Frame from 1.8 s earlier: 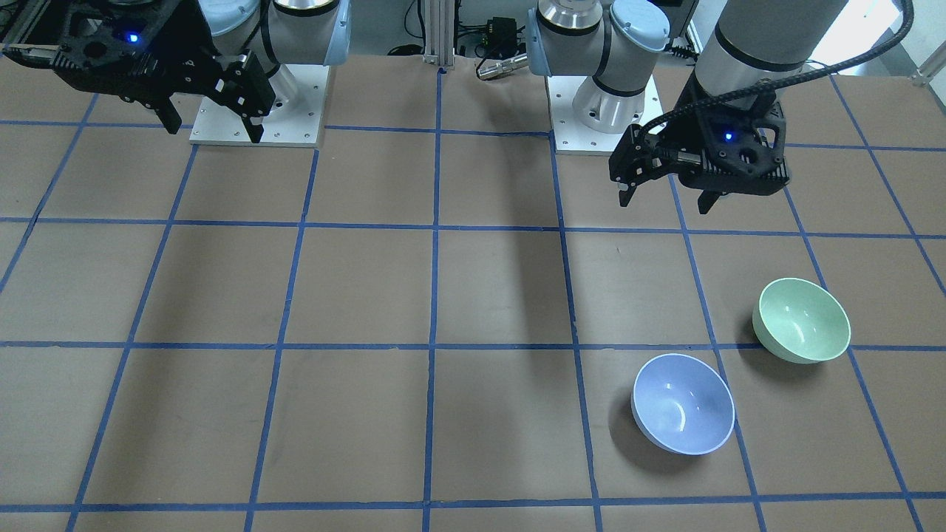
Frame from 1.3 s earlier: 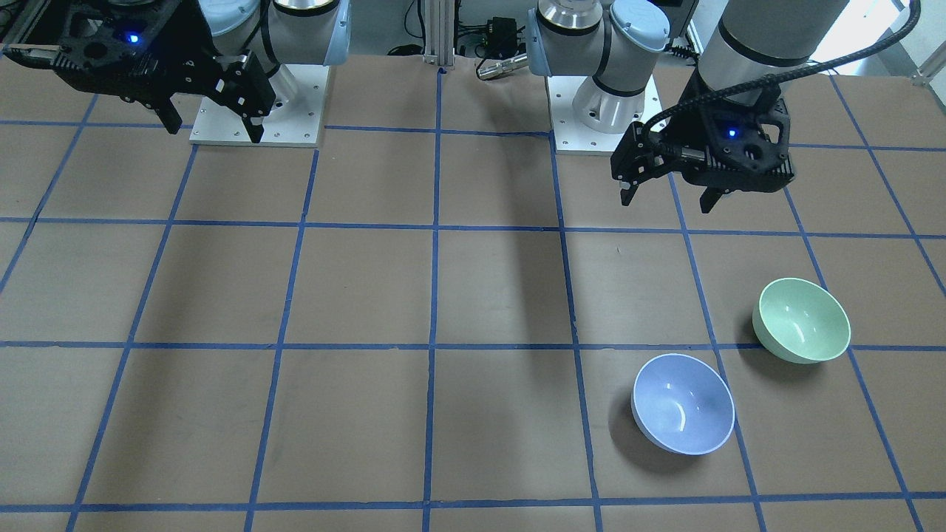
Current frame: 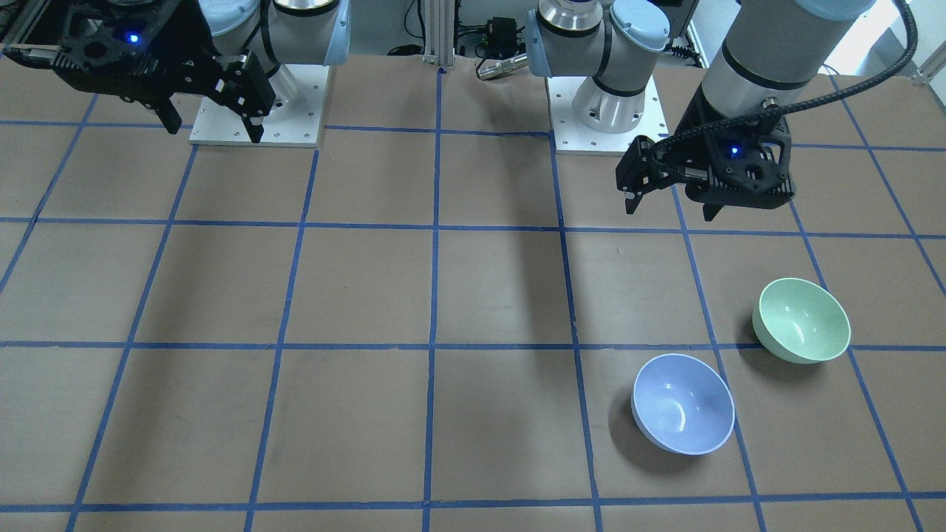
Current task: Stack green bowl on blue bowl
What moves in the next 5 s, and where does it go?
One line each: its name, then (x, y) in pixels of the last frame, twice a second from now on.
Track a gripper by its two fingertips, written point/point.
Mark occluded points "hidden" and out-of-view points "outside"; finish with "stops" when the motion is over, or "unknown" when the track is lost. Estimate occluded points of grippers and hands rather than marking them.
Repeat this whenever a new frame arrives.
robot's left gripper: (701, 217)/(630, 211) (762, 232)/(694, 226) (814, 245)/(759, 246) (839, 265)/(790, 271) (861, 307)/(814, 310) (863, 324)/(816, 325) (837, 320)/(794, 318) (837, 320)/(794, 318) (835, 323)/(795, 321) (824, 322)/(801, 320) (814, 324)/(808, 324)

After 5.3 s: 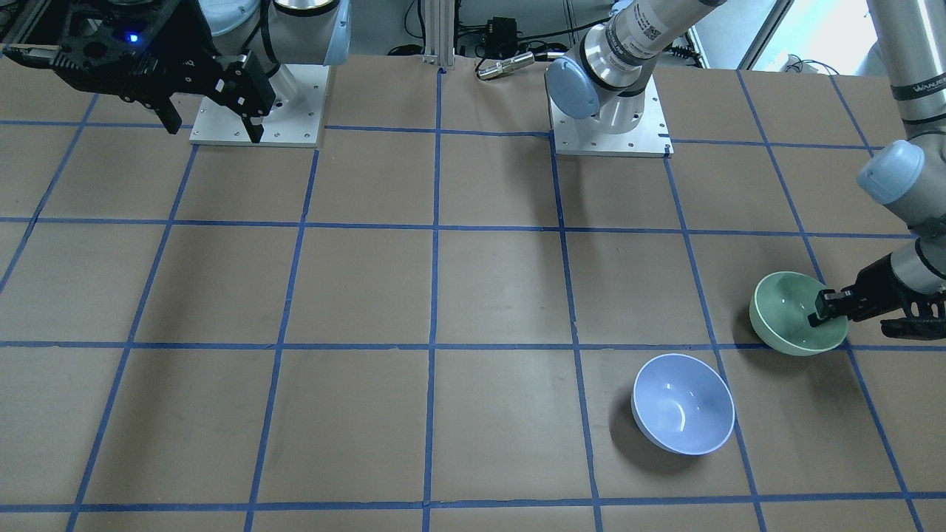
green bowl: (798, 313) (806, 314) (814, 314) (813, 321) (779, 353) (745, 385) (719, 395) (710, 394) (703, 395) (687, 402) (687, 402)
robot's left gripper: (815, 324)/(810, 324) (818, 324)/(814, 323) (828, 324)/(823, 324) (843, 331)/(838, 330) (817, 365)/(812, 364) (774, 394)/(769, 394) (735, 399)/(729, 399) (736, 395)/(731, 396) (737, 392)/(725, 392) (767, 385)/(721, 387) (772, 343)/(711, 344)

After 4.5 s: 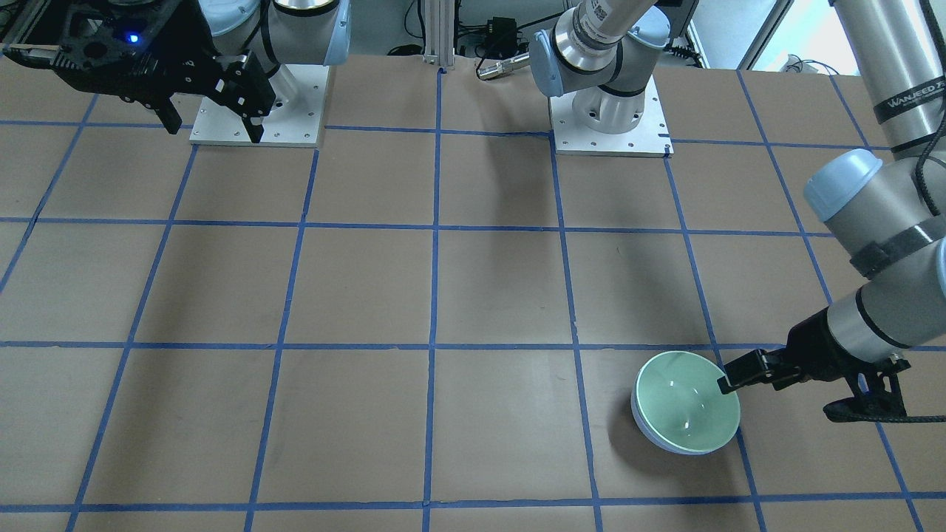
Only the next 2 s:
robot's left gripper: (764, 386)/(721, 388) (772, 346)/(712, 347) (729, 292)/(655, 291) (682, 225)/(607, 221) (677, 215)/(603, 210)

